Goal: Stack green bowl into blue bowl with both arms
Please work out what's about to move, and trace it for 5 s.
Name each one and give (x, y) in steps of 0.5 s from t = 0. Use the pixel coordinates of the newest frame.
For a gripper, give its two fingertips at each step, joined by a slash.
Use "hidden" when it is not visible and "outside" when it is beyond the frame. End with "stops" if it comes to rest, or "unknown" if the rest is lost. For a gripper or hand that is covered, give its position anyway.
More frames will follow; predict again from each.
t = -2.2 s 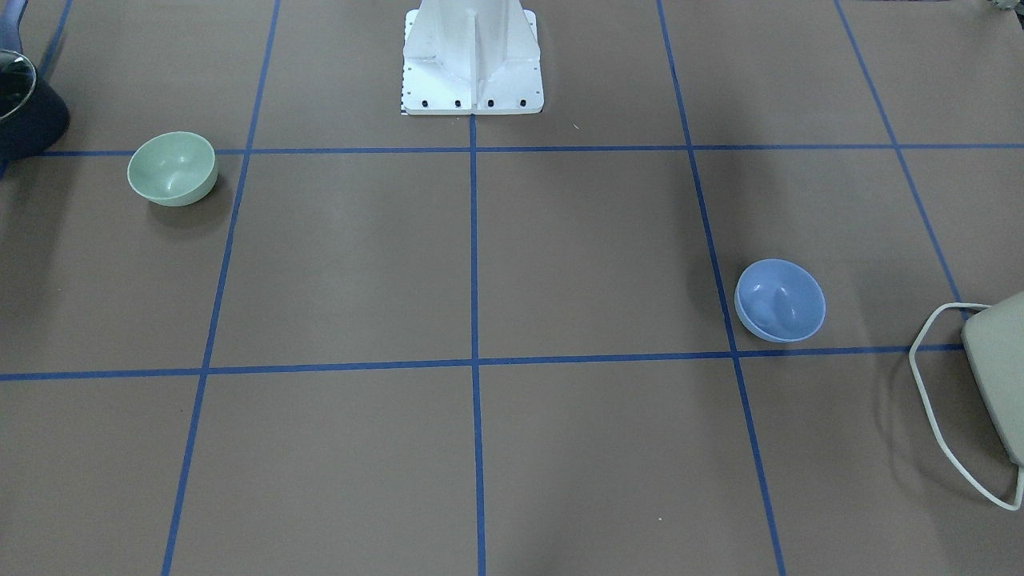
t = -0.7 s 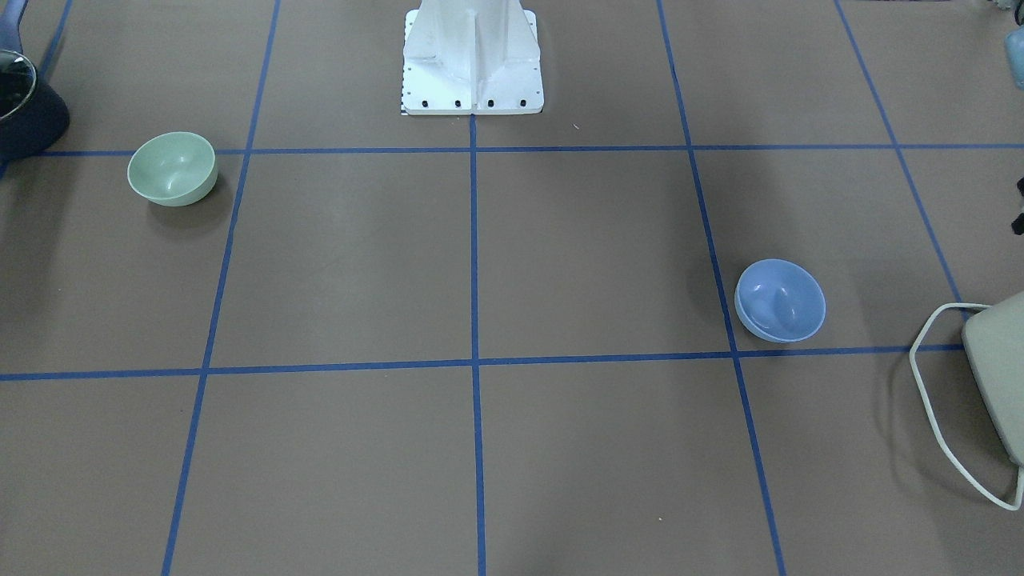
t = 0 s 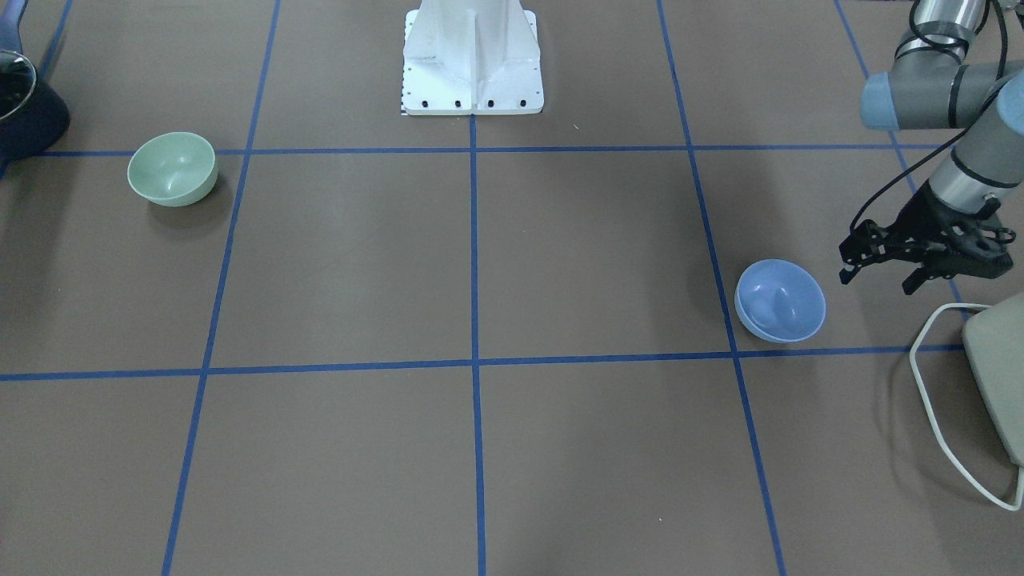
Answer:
blue bowl: (779, 301) (779, 301) (745, 297) (695, 292) (645, 286) (567, 276) (479, 265) stops
robot's left gripper: (903, 291)/(844, 280) (847, 313)/(806, 305) (814, 316)/(811, 315) (766, 298)/(763, 298) (713, 296)/(710, 295) (584, 275)/(581, 275) (520, 266)/(518, 266) (523, 266)/(504, 263) (627, 262)/(566, 247) (845, 274)/(775, 252) outside/(1022, 220)
robot's right gripper: outside outside outside outside outside outside outside outside outside (31, 162)/outside (81, 147)/(16, 154)

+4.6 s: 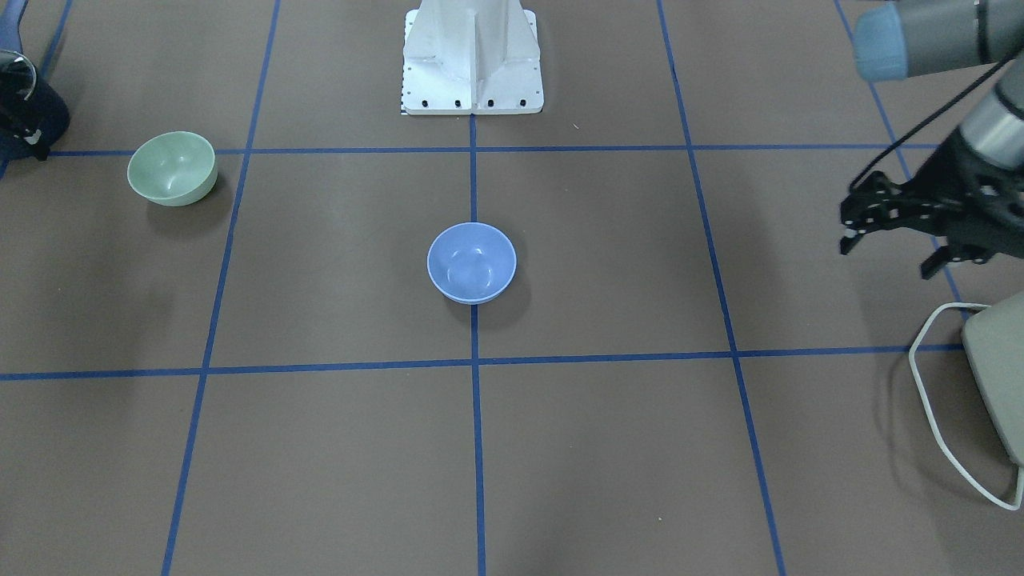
green bowl: (173, 168) (173, 168) (173, 168) (173, 170) (175, 174) (191, 182) (254, 198) (318, 215) (407, 235) (475, 250) (474, 253)
robot's left gripper: (918, 273)/(844, 250) outside outside outside outside outside outside outside stops
robot's right gripper: (46, 155)/outside (90, 147)/(26, 154) (131, 173)/(79, 177) (146, 185)/(106, 191) (147, 184)/(136, 186) (138, 187)/(135, 188) (164, 210)/(162, 211) (328, 223)/(324, 223) (424, 241)/(421, 240) (437, 253)/(434, 253) (436, 256)/(433, 256)

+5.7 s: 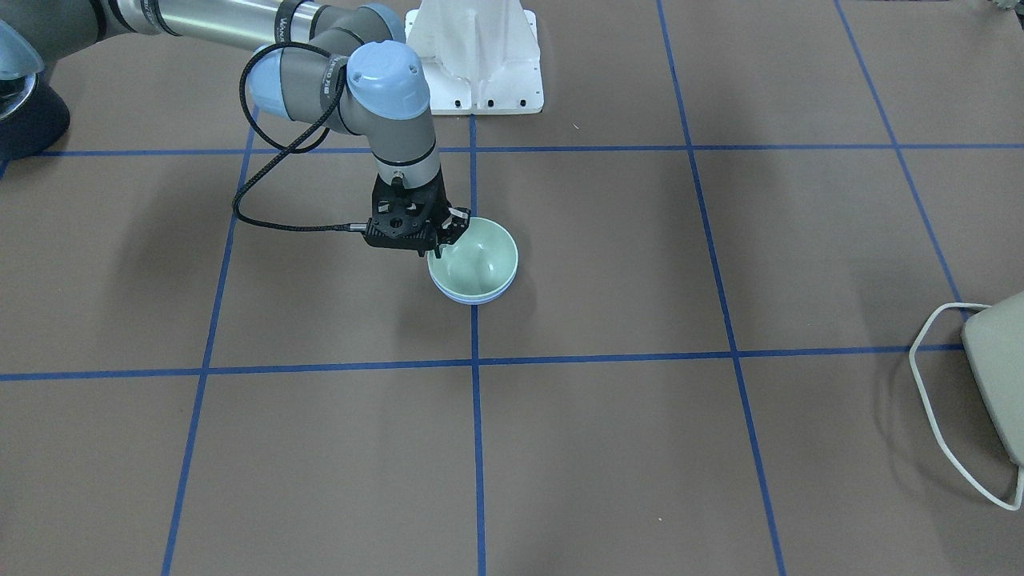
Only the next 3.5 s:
robot's right gripper: (437, 259)/(428, 258) (416, 296)/(356, 290) (181, 354)/(104, 356) outside outside outside stops

